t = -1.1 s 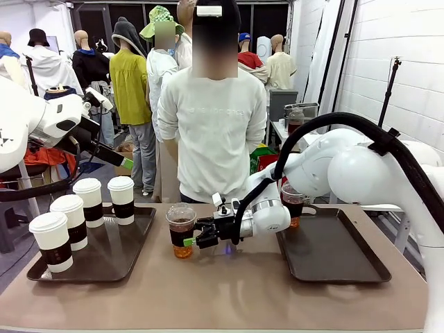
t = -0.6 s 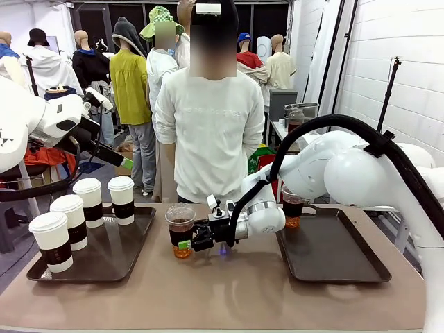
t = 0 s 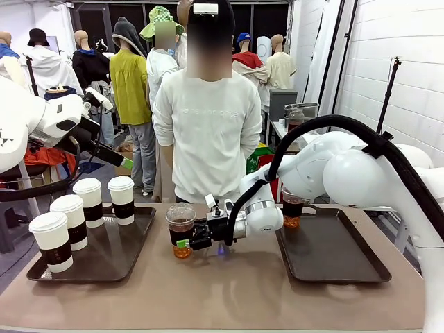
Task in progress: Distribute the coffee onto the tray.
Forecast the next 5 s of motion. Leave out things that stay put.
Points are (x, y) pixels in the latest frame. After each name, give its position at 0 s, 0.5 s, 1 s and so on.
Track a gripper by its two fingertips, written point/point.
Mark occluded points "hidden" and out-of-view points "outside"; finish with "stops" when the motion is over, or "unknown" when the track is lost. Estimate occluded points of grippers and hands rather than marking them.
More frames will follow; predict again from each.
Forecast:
clear plastic cup of coffee with black sleeve: (181, 230) (181, 228) (180, 226) (197, 217) (229, 213) (262, 214) (286, 214) (298, 214) (301, 221) (302, 226) (303, 227)
robot's right gripper: (177, 231)/(177, 244) (174, 233)/(174, 243) (174, 231)/(174, 239) (188, 219)/(188, 227) (222, 215)/(221, 224) (256, 218)/(256, 227) (279, 216)/(279, 225) (292, 216)/(292, 224) (294, 223)/(293, 231) (295, 230)/(295, 237) (296, 229)/(296, 237)

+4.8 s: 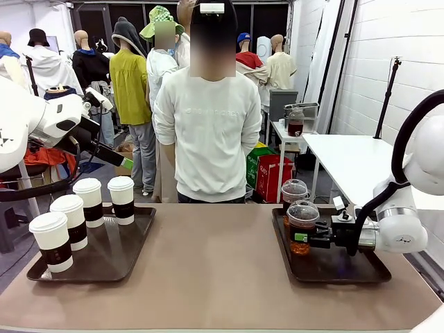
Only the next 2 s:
robot's right gripper: (295, 229)/(295, 237) (299, 228)/(299, 238) (305, 231)/(304, 241) (316, 231)/(314, 241) (321, 231)/(318, 240)

